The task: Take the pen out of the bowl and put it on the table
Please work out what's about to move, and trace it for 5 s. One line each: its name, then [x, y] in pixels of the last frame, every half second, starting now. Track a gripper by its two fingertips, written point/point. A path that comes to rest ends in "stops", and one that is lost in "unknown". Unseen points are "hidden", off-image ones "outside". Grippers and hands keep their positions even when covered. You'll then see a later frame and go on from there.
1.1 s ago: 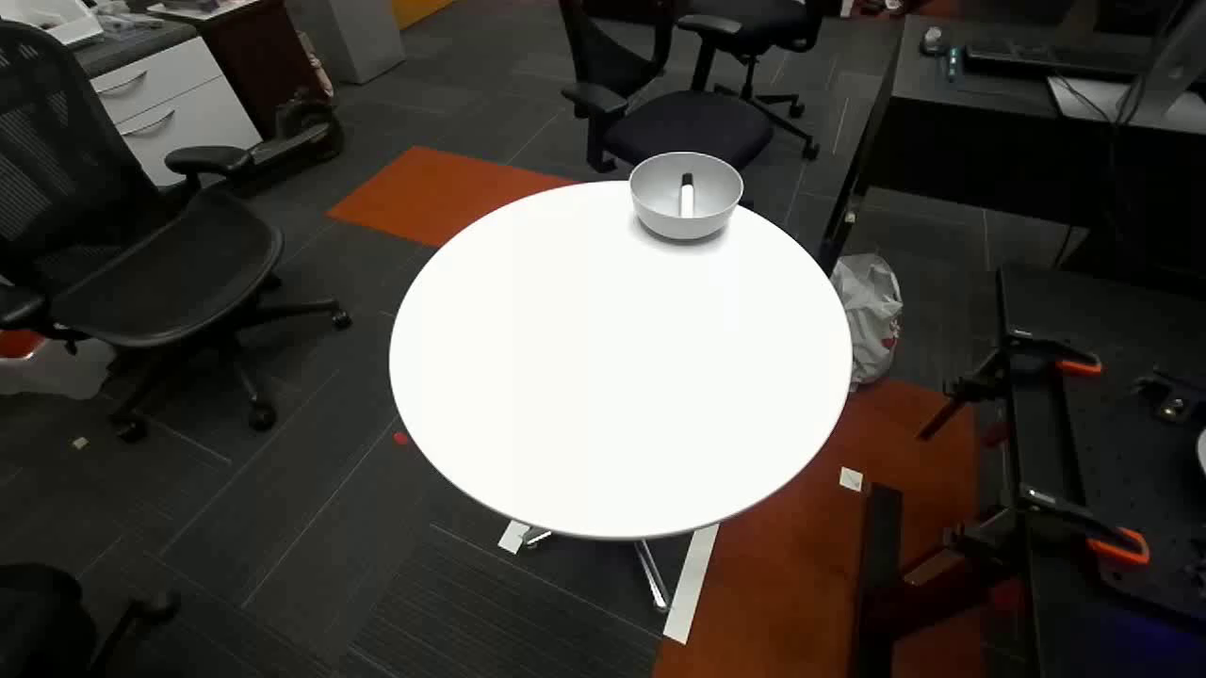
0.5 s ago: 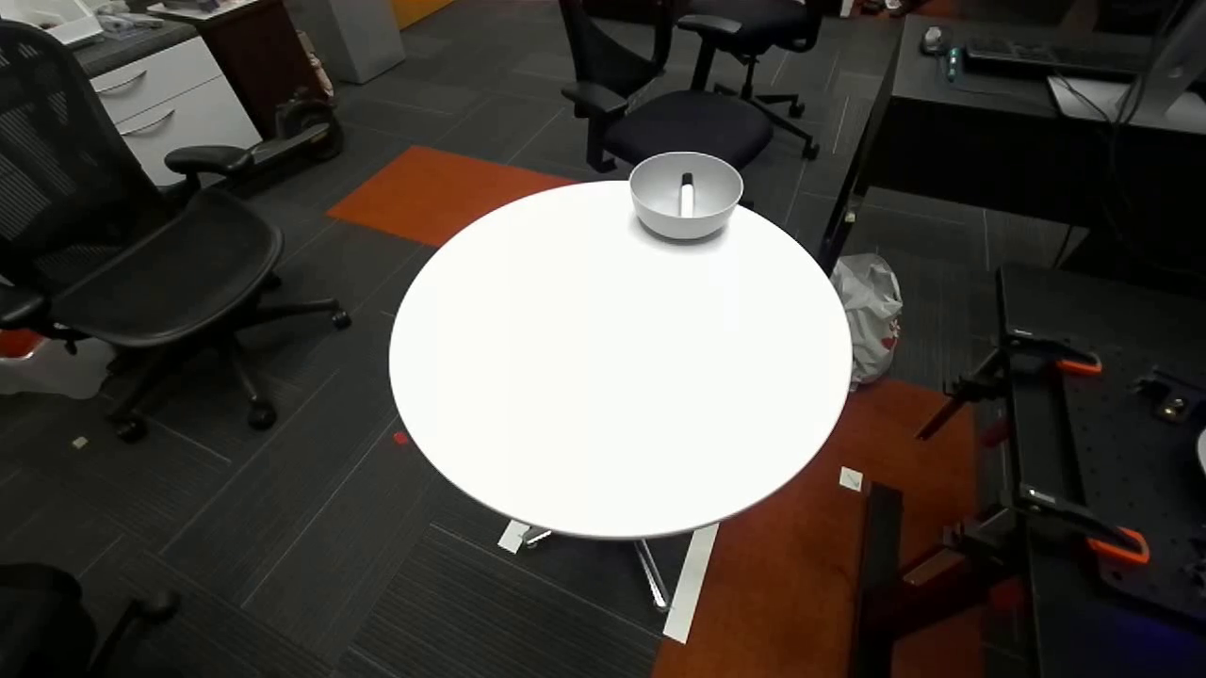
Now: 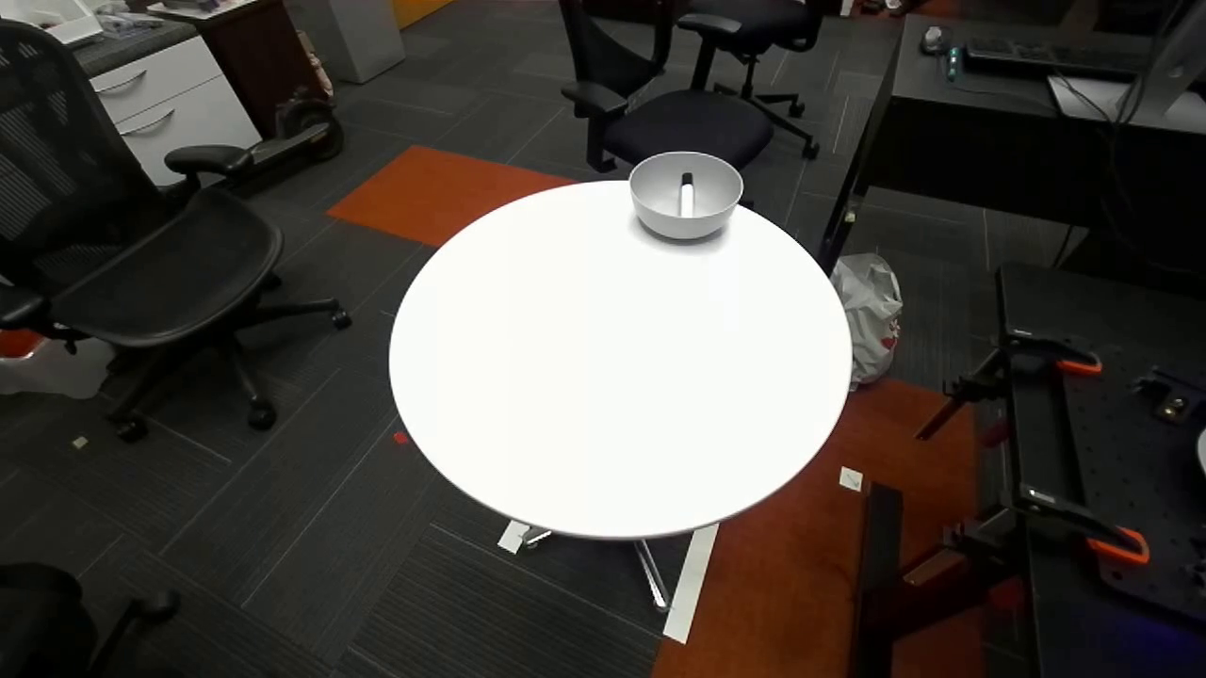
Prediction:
gripper: outside [803, 27]/[741, 52] [749, 105]/[679, 116] [736, 141]/[670, 145] [736, 146]/[670, 149] [744, 154]/[679, 155] [736, 176]/[675, 177] [724, 188]/[667, 187] [719, 201]/[667, 199] [697, 210]/[677, 209] [695, 190]/[684, 188]

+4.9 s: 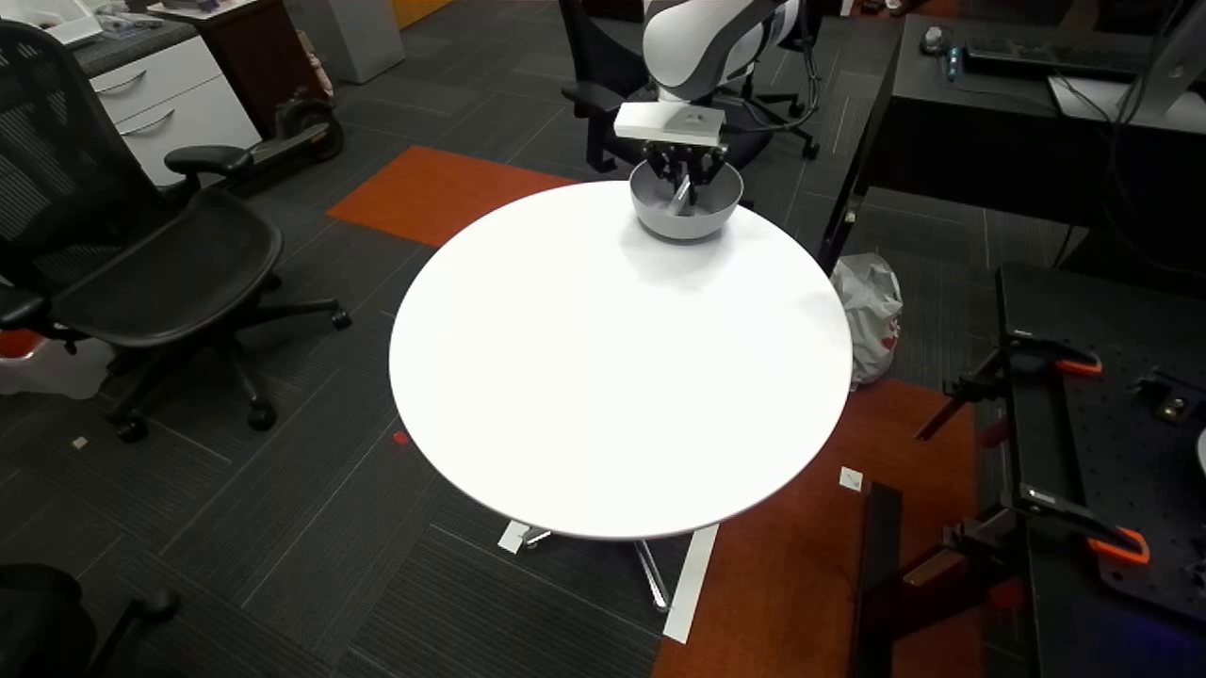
white marker pen with black cap: [682, 192] [700, 138] [710, 122] [696, 175] [681, 231] [666, 281] [649, 316] [635, 337] stops
gripper: [693, 201]/[681, 200] [714, 140]/[702, 138] [718, 128]/[703, 127] [691, 163]/[676, 164] [671, 215]/[656, 220] [650, 272]/[636, 279] [633, 310]/[620, 318] [621, 318]/[608, 326] [612, 315]/[597, 326] [620, 293]/[576, 326] [622, 285]/[570, 324]

